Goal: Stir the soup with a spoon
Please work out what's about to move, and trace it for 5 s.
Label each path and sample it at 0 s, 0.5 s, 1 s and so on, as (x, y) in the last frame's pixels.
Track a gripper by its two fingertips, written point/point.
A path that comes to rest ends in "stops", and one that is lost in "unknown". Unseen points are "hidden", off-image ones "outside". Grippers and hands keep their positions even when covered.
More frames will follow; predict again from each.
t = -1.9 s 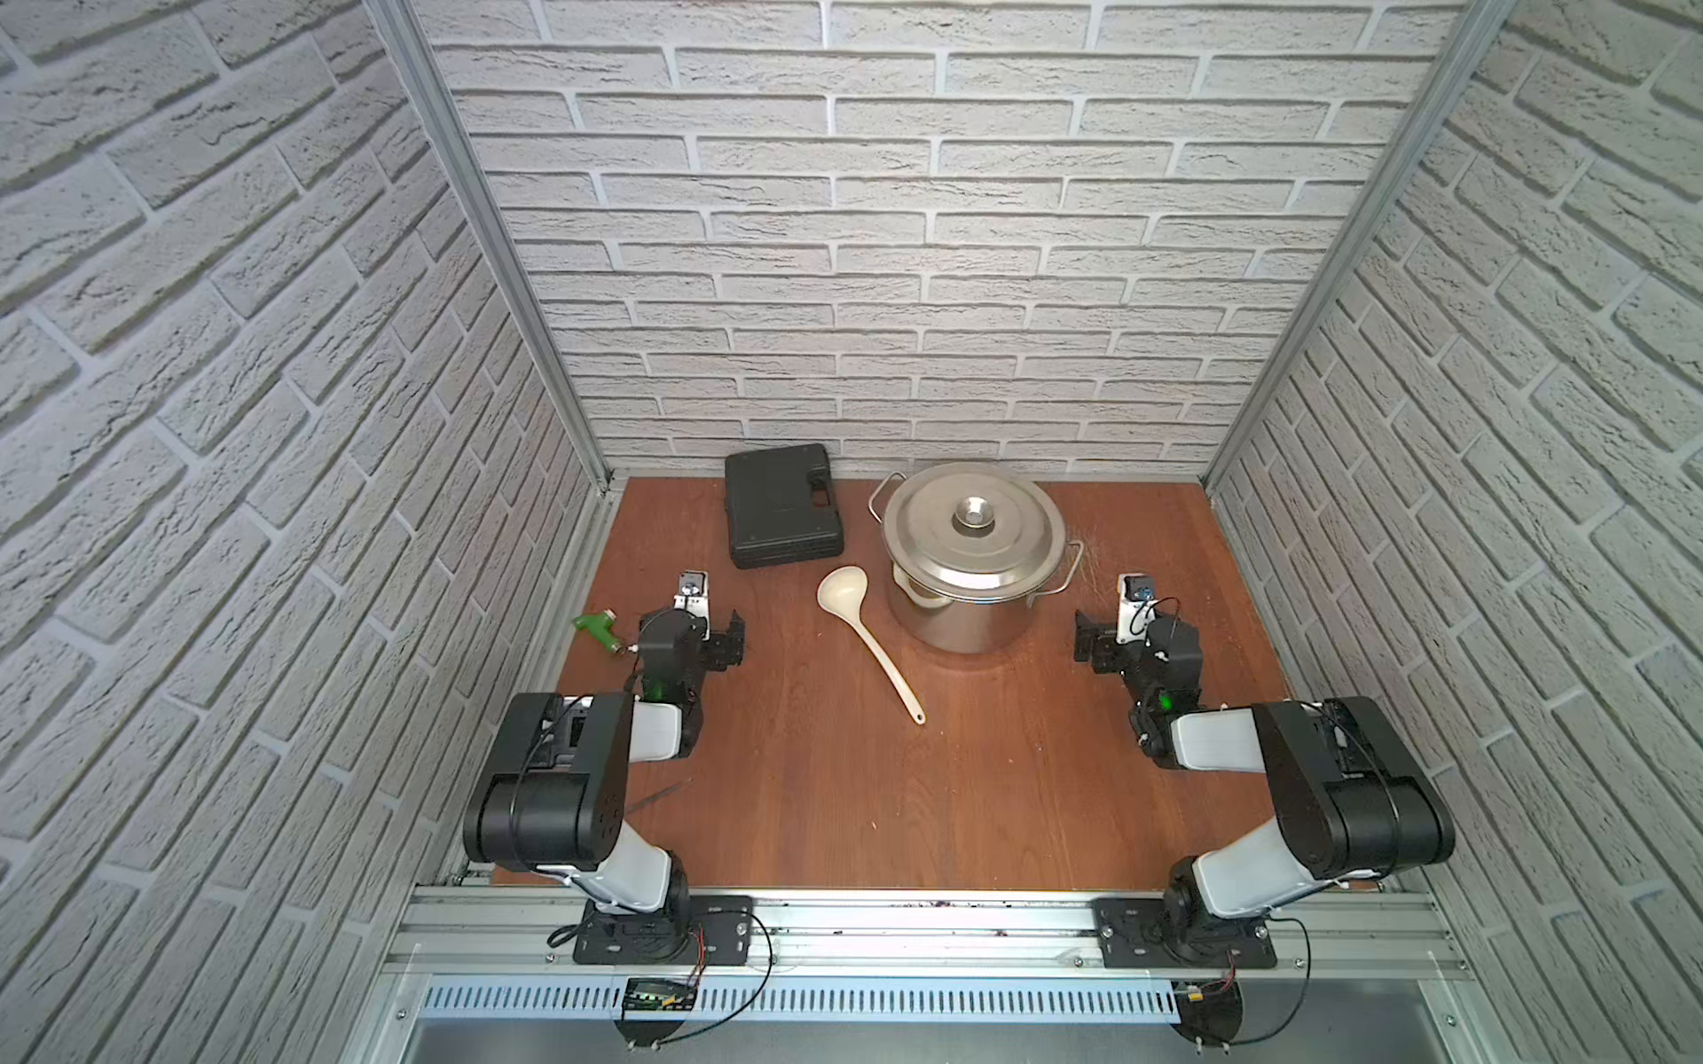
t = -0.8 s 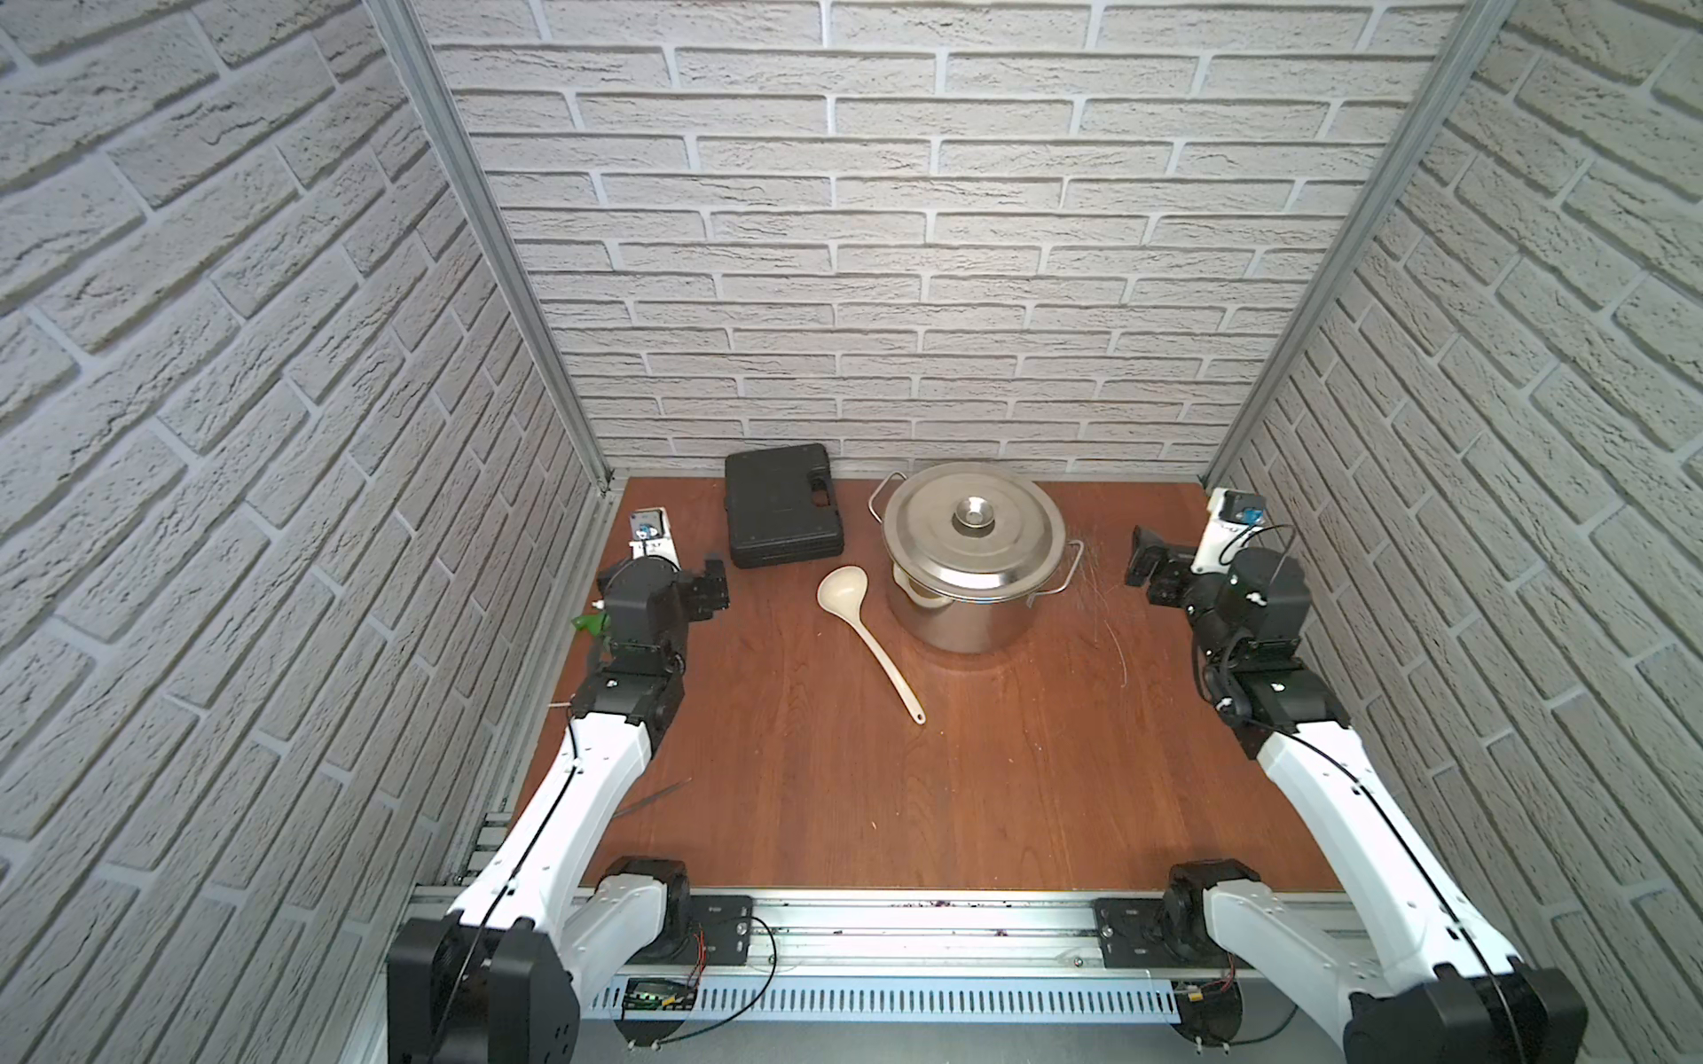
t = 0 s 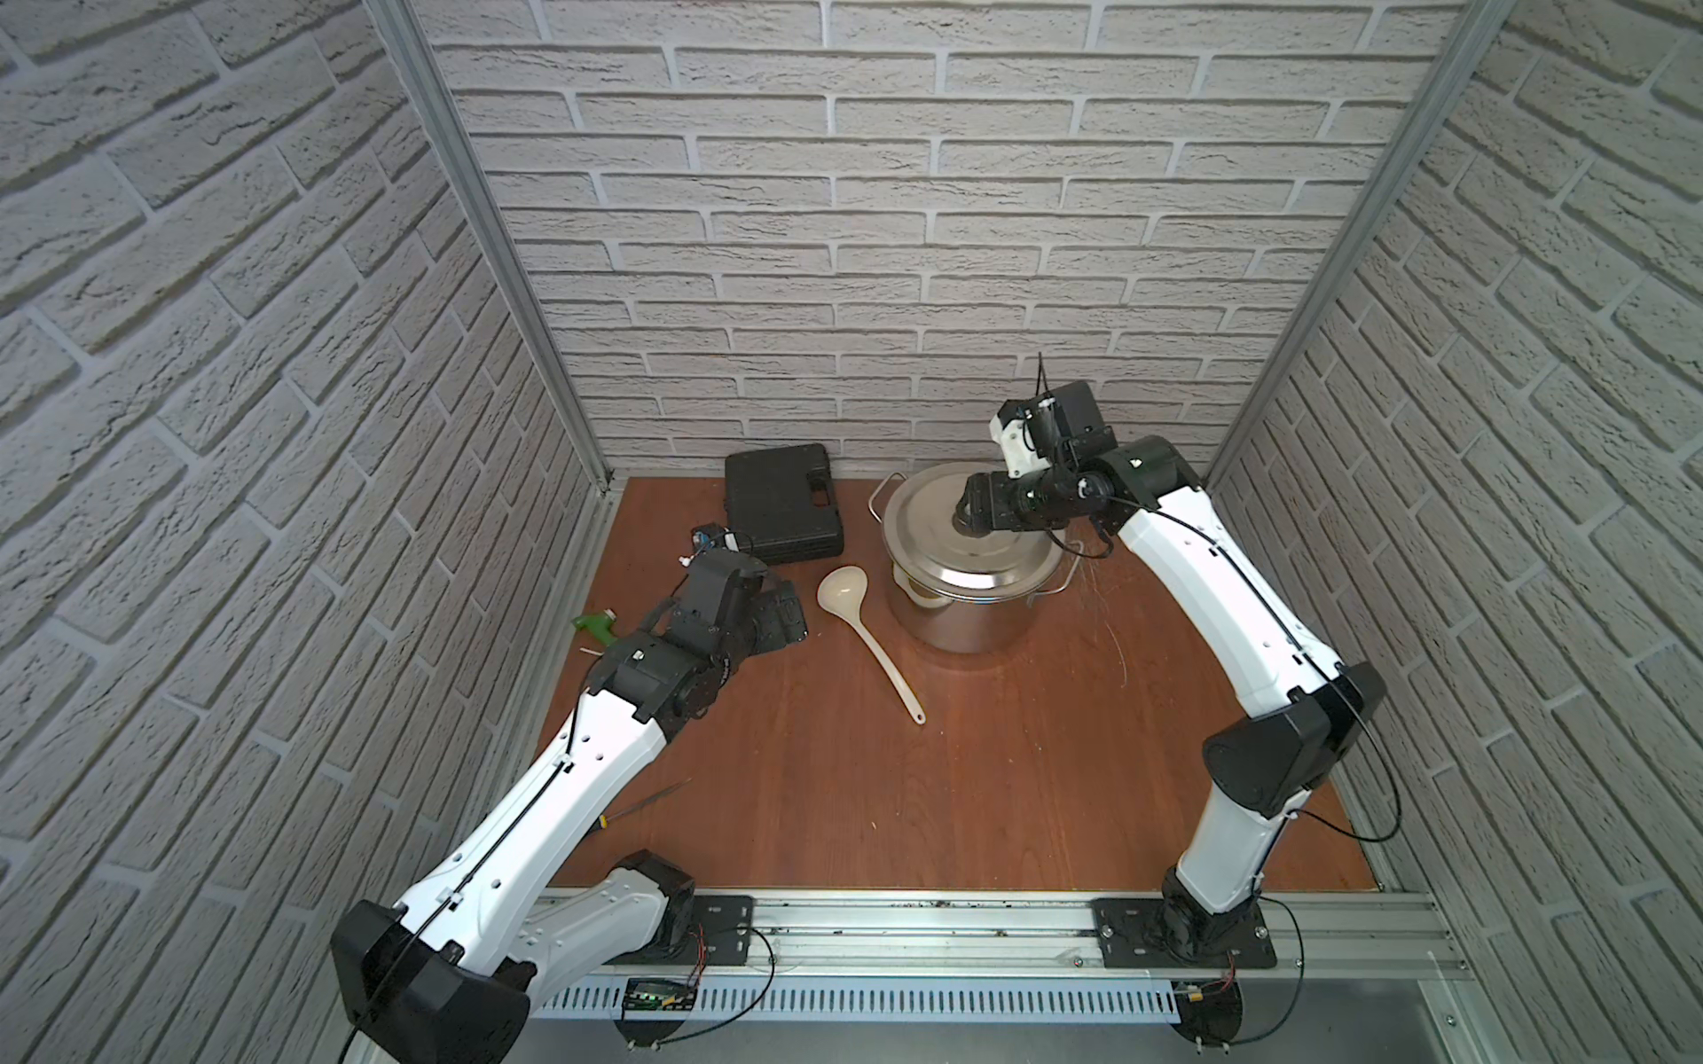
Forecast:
round steel pot lid: (974, 527) (974, 527) (974, 527) (971, 525) (968, 522) (968, 521) (972, 498) (1136, 483) (1178, 584) (1159, 628) (1146, 637)
robot's left gripper: (722, 615)/(793, 597) (713, 608)/(782, 586) (706, 609)/(773, 584) (705, 608)/(772, 583) (708, 610)/(774, 585) (708, 613)/(774, 587) (708, 622)/(773, 594) (703, 626)/(768, 598) (729, 623)/(792, 598) (743, 657)/(800, 628) (766, 668)/(817, 636)
robot's right gripper: (963, 510)/(1010, 510) (955, 529)/(1002, 524) (955, 526)/(998, 521) (956, 518)/(992, 514) (950, 511)/(991, 508) (952, 509)/(989, 506) (949, 490)/(987, 486) (1111, 432)/(1155, 440) (1181, 567)/(1218, 589) (1147, 605)/(1180, 625) (1130, 614)/(1163, 632)

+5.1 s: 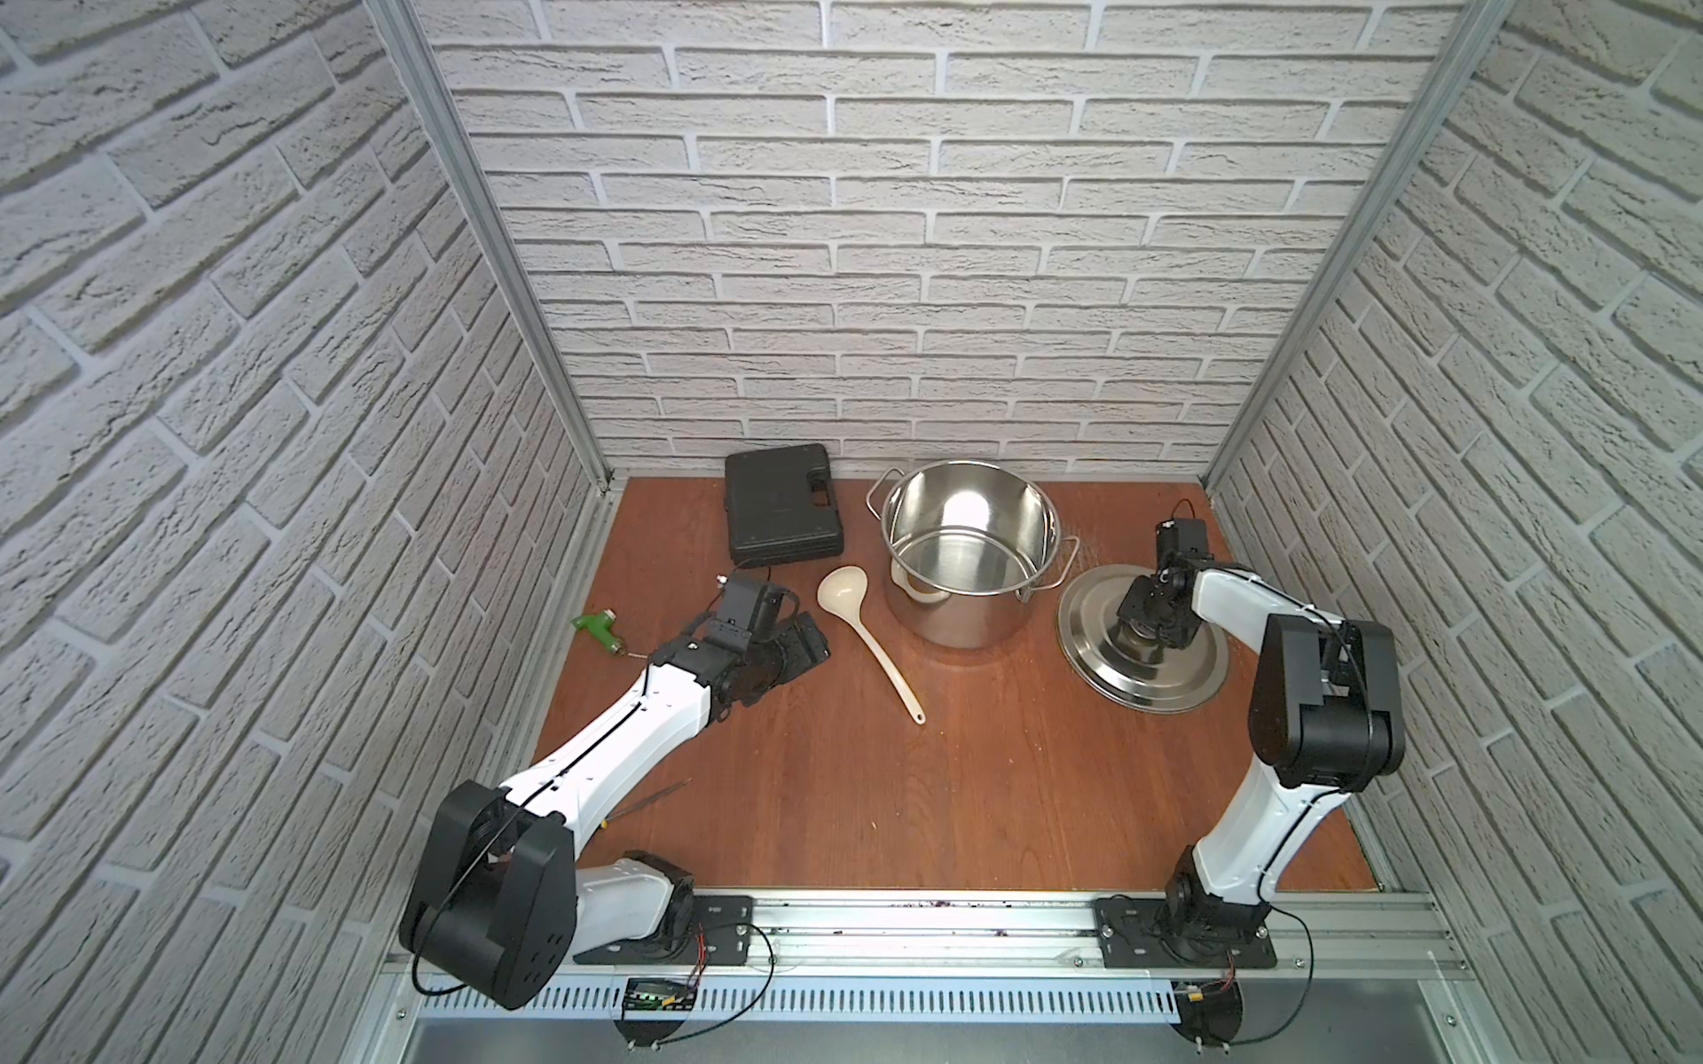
cream ladle spoon: (865, 633) (865, 633) (865, 633) (870, 633) (865, 636) (854, 641) (830, 622) (777, 497) (780, 492) (790, 471) (791, 473)
robot's left gripper: (773, 673)/(825, 642) (819, 683)/(865, 657) (863, 668)/(899, 646) (884, 664)/(906, 650) (882, 665)/(894, 656) (871, 672)/(876, 668) (845, 654)/(850, 650) (813, 537)/(816, 533) (821, 520)/(821, 515) (831, 500)/(830, 495) (836, 499)/(835, 494)
robot's right gripper: (1130, 614)/(1163, 633) (1116, 615)/(1172, 647) (1148, 583)/(1205, 619) (1163, 595)/(1222, 633) (1166, 606)/(1225, 643) (1149, 617)/(1206, 648) (1066, 620)/(1119, 632) (908, 575)/(938, 589) (881, 547)/(898, 556) (861, 543)/(875, 556) (850, 538)/(857, 548)

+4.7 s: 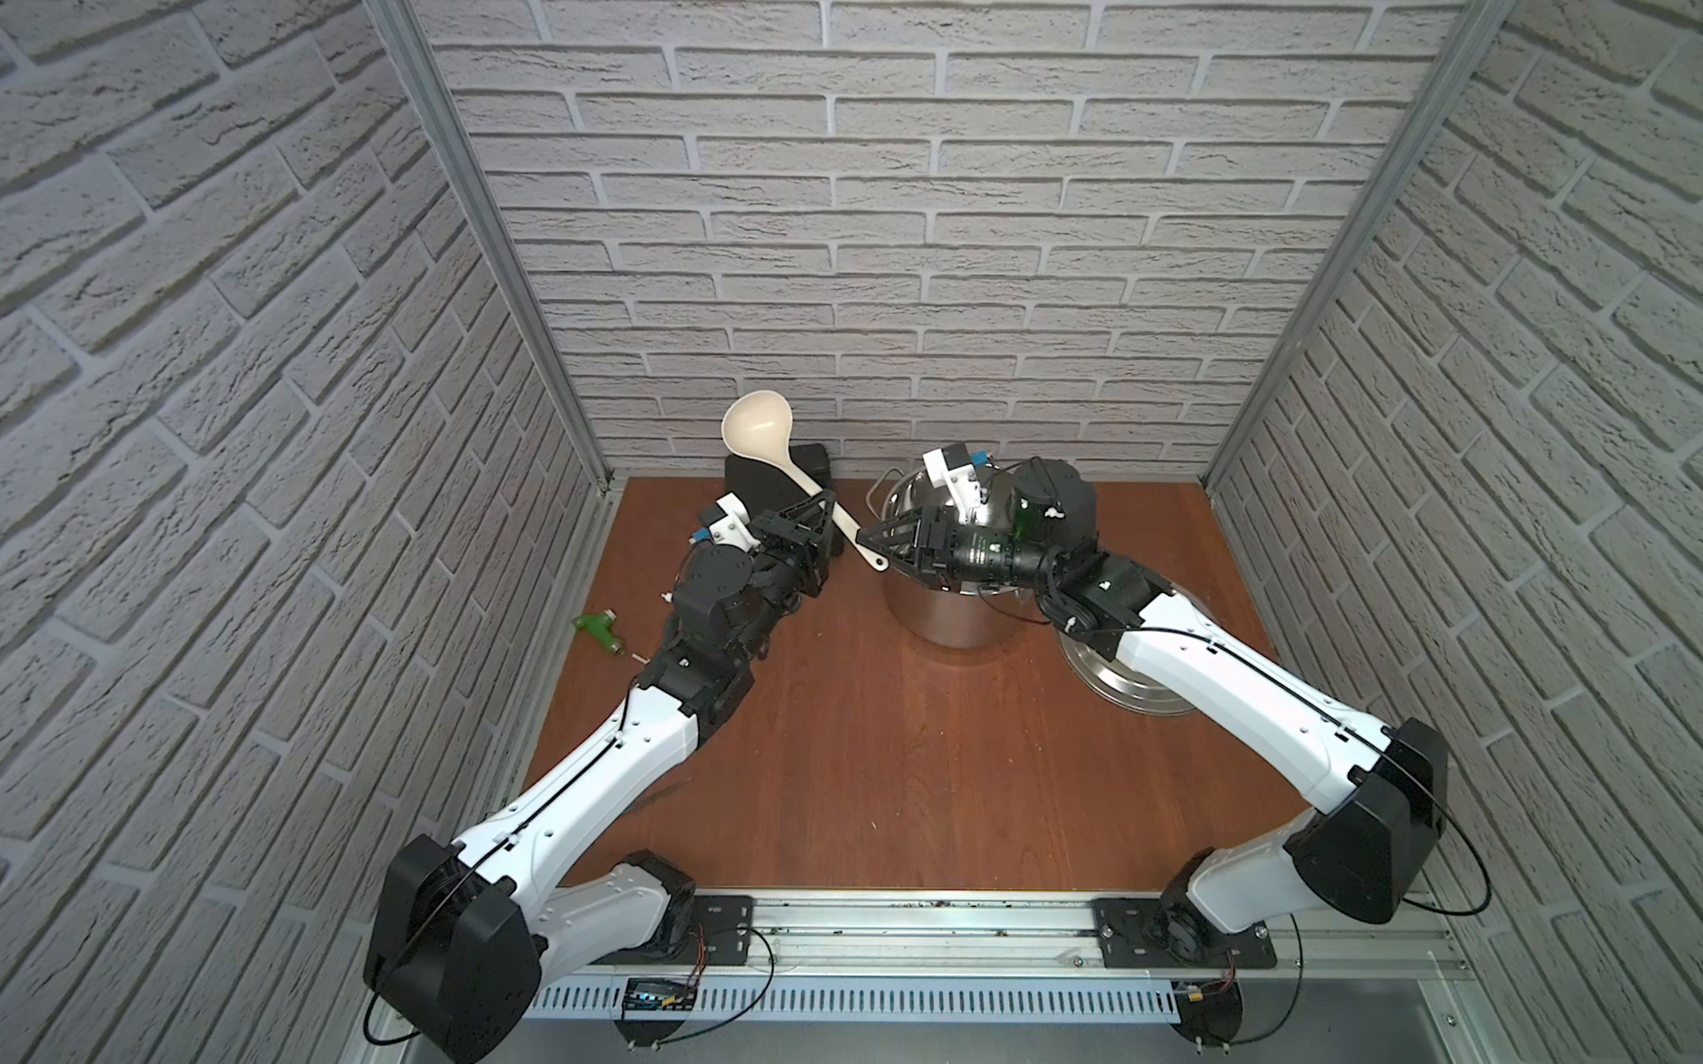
cream ladle spoon: (793, 471) (790, 474) (790, 477) (832, 472) (969, 457) (986, 522) (1002, 550) (1019, 555) (1007, 544) (988, 559) (1020, 556)
robot's left gripper: (834, 501)/(834, 495) (832, 502)/(832, 497) (829, 507)/(828, 502) (825, 568)/(824, 511) (762, 543)/(837, 516) (746, 525)/(829, 533) (762, 533)/(843, 540) stops
robot's right gripper: (856, 539)/(867, 551) (850, 541)/(855, 549) (847, 548)/(850, 553) (879, 523)/(882, 525) (1021, 534)/(1027, 533) (1030, 570)/(1035, 568) (992, 590)/(997, 588) (1042, 597)/(1047, 594) (1018, 559)/(1023, 557) (1001, 601)/(1006, 598) (1046, 577)/(1051, 574)

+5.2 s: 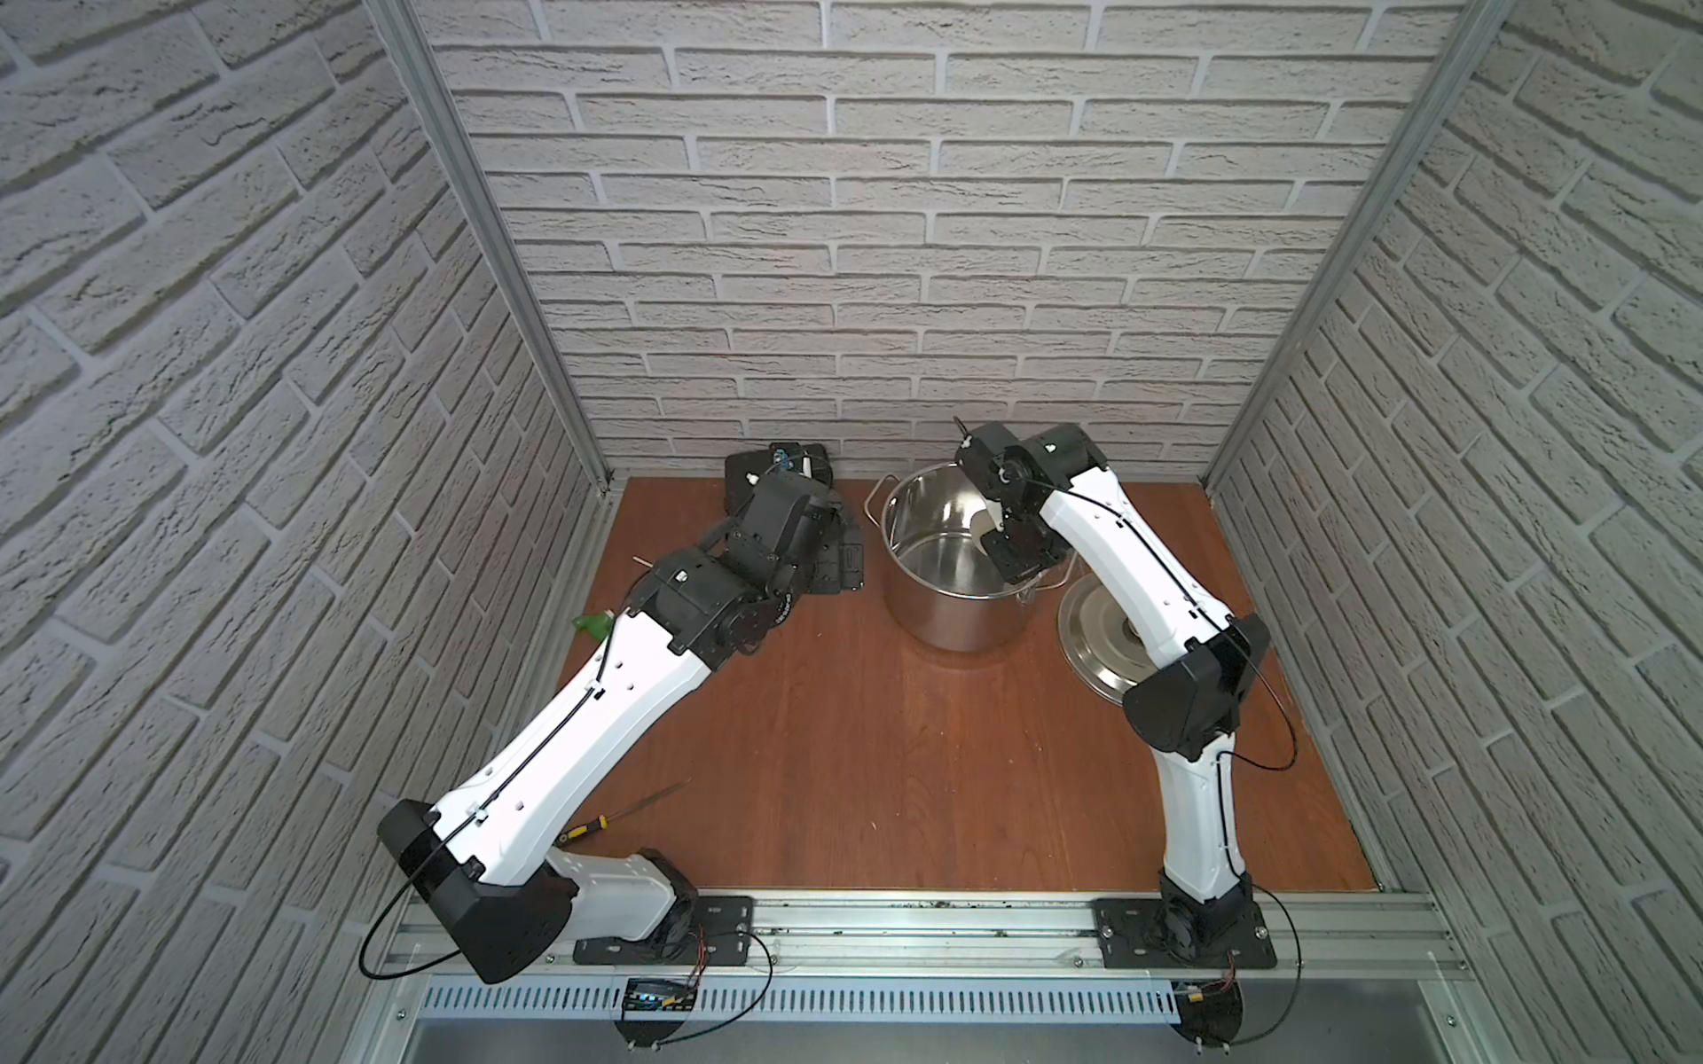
cream ladle spoon: (1011, 545) (979, 564) (1030, 551) (1027, 548) (1023, 546) (998, 544) (995, 556) (1025, 550) (985, 545) (1018, 563) (986, 554)
robot's left gripper: (771, 538)/(851, 539) (771, 541)/(851, 542) (773, 541)/(853, 543) (798, 548)/(874, 557) (852, 536)/(918, 561) (860, 542)/(923, 567) stops
robot's right gripper: (1029, 571)/(1034, 568) (999, 596)/(1004, 593) (1050, 581)/(1055, 579) (997, 569)/(1003, 567) (1020, 599)/(1025, 597) (1017, 561)/(1022, 559) (997, 592)/(1002, 590) (1046, 567)/(1051, 565) (996, 570)/(1001, 568) (1051, 585)/(1056, 583) (1020, 564)/(1025, 562)

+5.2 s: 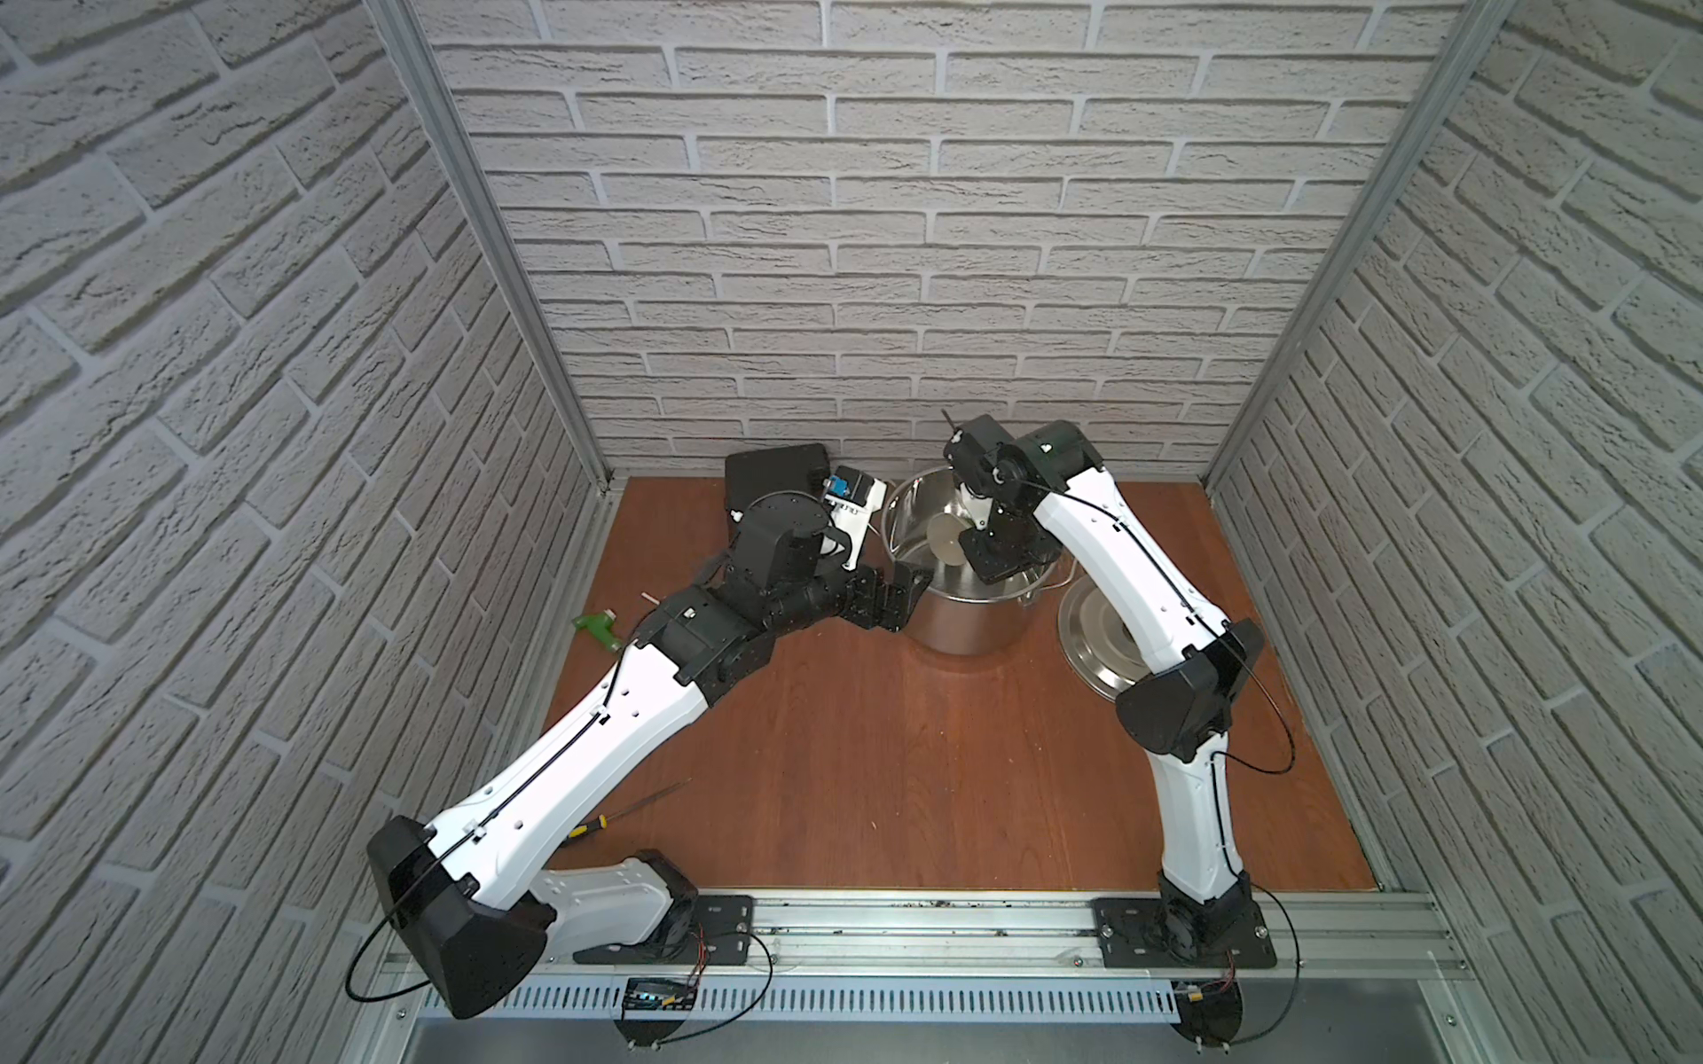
cream ladle spoon: (974, 551) (994, 560) (998, 559) (980, 557) (1015, 562) (988, 552) (998, 571) (1005, 549) (992, 563) stops
robot's right gripper: (998, 574)/(1004, 572) (1014, 595)/(1019, 593) (1040, 572)/(1045, 570) (990, 585)/(995, 583) (1046, 586)/(1052, 584) (999, 572)/(1004, 571) (1028, 598)/(1034, 596) (1021, 567)/(1026, 566) (997, 599)/(1002, 598) (1036, 577)/(1041, 576) (994, 587)/(1000, 585)

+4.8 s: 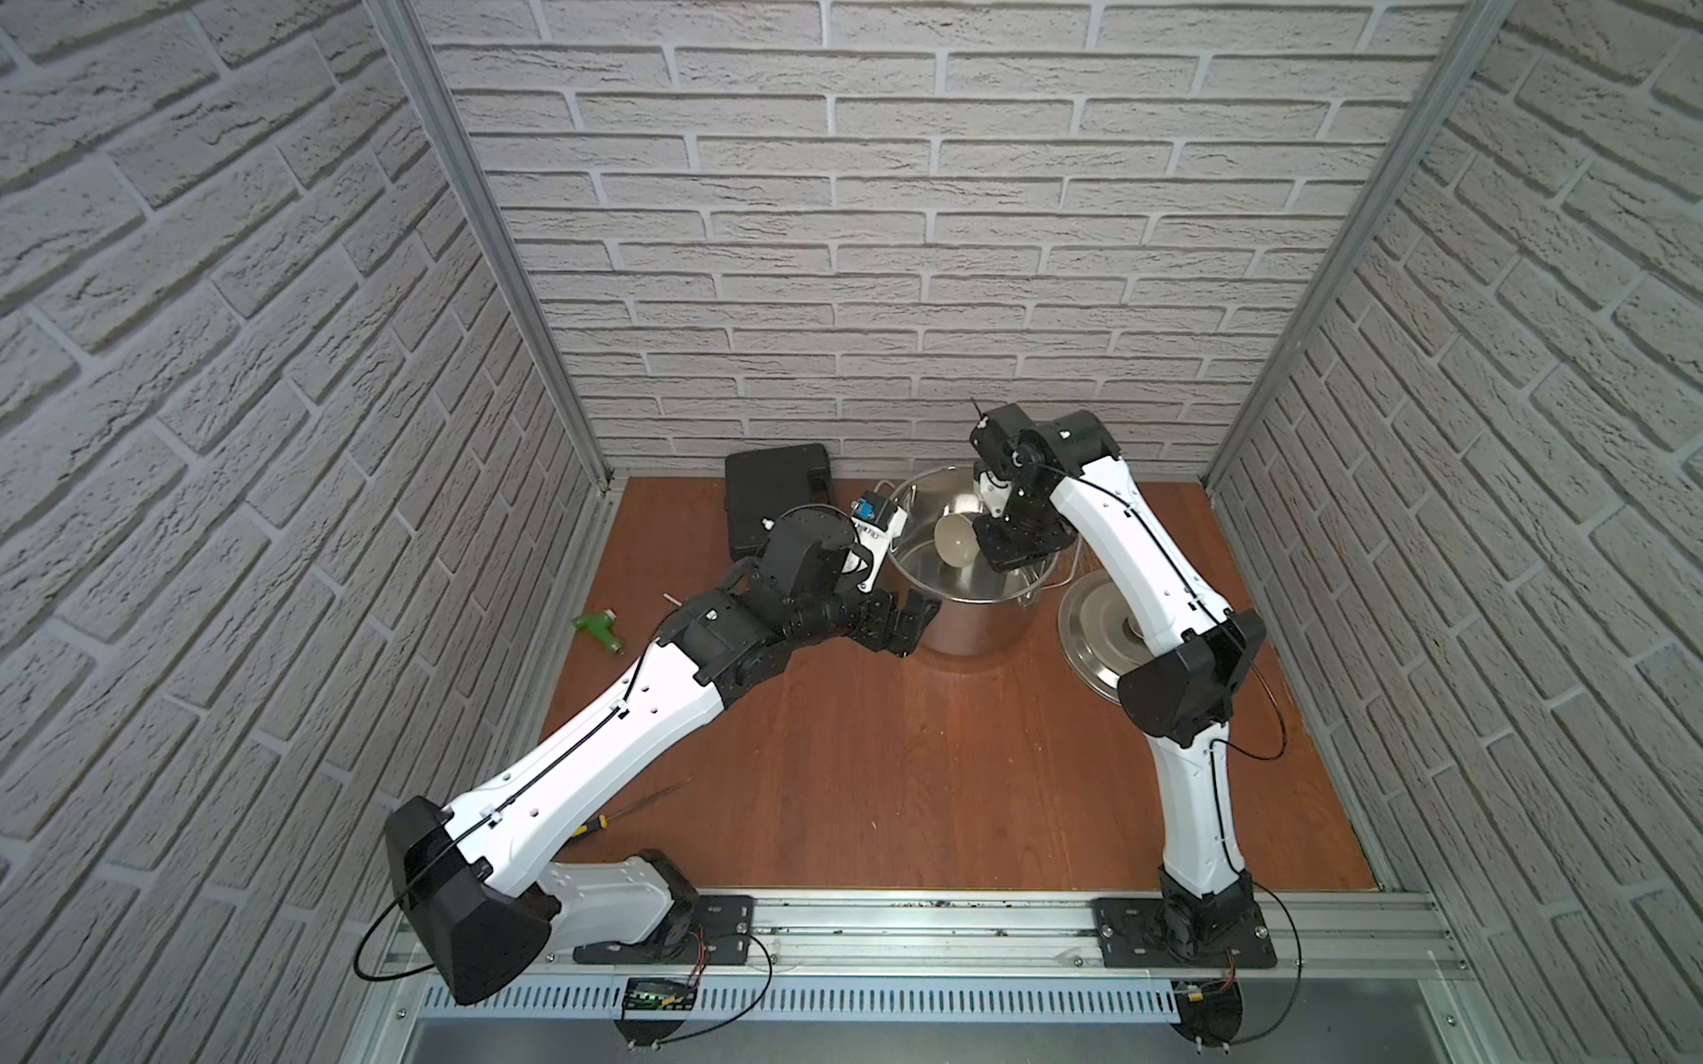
robot's right gripper: (1003, 569)/(1008, 568) (1020, 597)/(1025, 595) (1025, 570)/(1031, 569) (995, 593)/(1000, 592) (1043, 573)/(1049, 572) (993, 576)/(998, 575) (1033, 585)/(1038, 583) (1009, 568)/(1014, 567) (1026, 596)/(1031, 595) (1017, 557)/(1022, 556) (1006, 600)/(1011, 598)

